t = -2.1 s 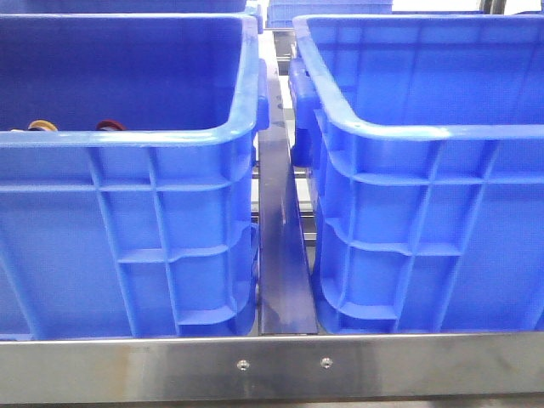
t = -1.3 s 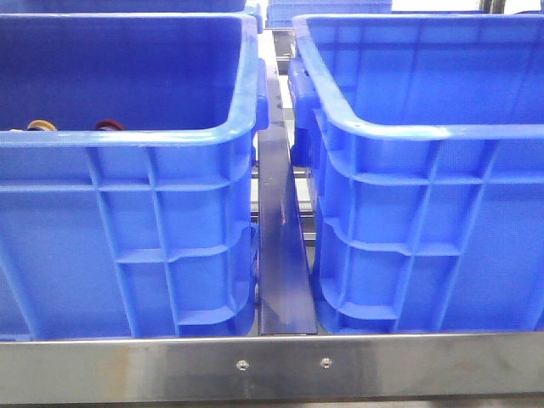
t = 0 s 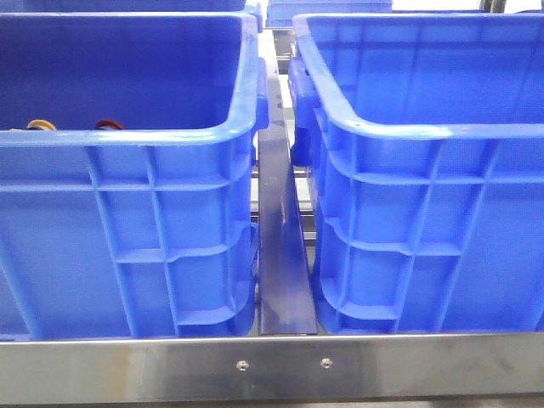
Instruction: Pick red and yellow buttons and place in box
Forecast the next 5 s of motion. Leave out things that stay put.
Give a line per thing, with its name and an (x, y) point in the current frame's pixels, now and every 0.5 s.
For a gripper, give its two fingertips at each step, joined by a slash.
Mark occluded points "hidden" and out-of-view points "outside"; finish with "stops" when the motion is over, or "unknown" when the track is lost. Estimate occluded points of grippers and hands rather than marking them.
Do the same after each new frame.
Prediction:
yellow push button: (32, 145) (32, 145) (32, 139) (32, 127) (58, 25) (233, 20) (274, 20) stops
left gripper: outside outside (5, 158)/(37, 144) (10, 145)/(37, 129) (39, 43)/(65, 24) (214, 32)/(240, 17) (252, 31)/(280, 19) stops

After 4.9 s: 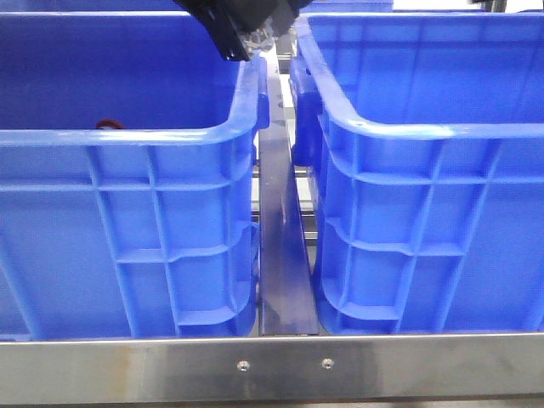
yellow push button: (274, 20) (274, 20) (273, 18) (304, 8) (394, 8) (437, 47) (446, 106) (453, 132) (471, 138) hidden hidden
left gripper: (252, 31)/(280, 19) (252, 31)/(280, 19) (245, 34)/(279, 19) (219, 32)/(279, 20) (209, 29)/(279, 19) (210, 29)/(280, 18) (210, 28)/(281, 18) (211, 27)/(281, 17) (211, 27)/(281, 17) (166, 31)/(240, 20) (91, 36)/(171, 26)
right gripper: outside (331, 17)/(332, 0) (319, 12)/(319, 0) outside outside outside (436, 81)/(470, 84) (436, 107)/(472, 109) (433, 111)/(475, 112) (440, 95)/(485, 96) (453, 65)/(501, 66)

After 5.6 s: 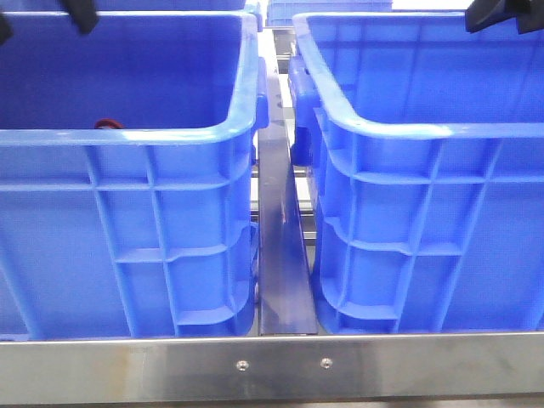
red push button: (104, 146) (104, 146) hidden hidden (103, 117) (154, 55) (262, 27) (265, 27) (268, 27) (268, 24) (269, 20)
left gripper: (2, 43)/(88, 33) (24, 141)/(102, 129) (40, 169)/(118, 156) (60, 168)/(114, 156) (83, 134)/(108, 122) (141, 66)/(166, 53) (250, 36)/(275, 22) (253, 35)/(278, 21) (257, 34)/(280, 20) (258, 31)/(281, 18) (258, 25)/(281, 14)
right gripper: (468, 29)/(520, 31) (468, 29)/(520, 31) (468, 29)/(520, 31) (468, 29)/(520, 31) (468, 29)/(520, 31) (468, 29)/(520, 31) (455, 29)/(505, 34) (383, 16)/(411, 17) (311, 3)/(316, 0) (299, 36)/(301, 0) (291, 15)/(292, 0)

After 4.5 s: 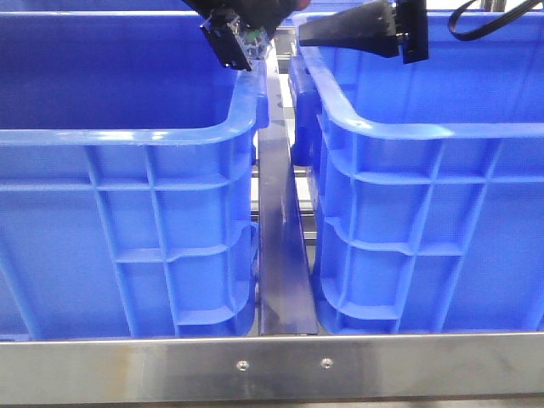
red push button: (268, 24) (269, 20) (332, 30) (395, 40) (451, 58) (458, 98) (455, 126) stops
right gripper: (299, 36)/(301, 0) (291, 15)/(292, 0) (347, 15)/(356, 7) (403, 14)/(421, 14) (450, 27)/(474, 34) (448, 73)/(476, 79) (435, 106)/(472, 110) (435, 87)/(483, 91) (441, 56)/(490, 60) outside outside

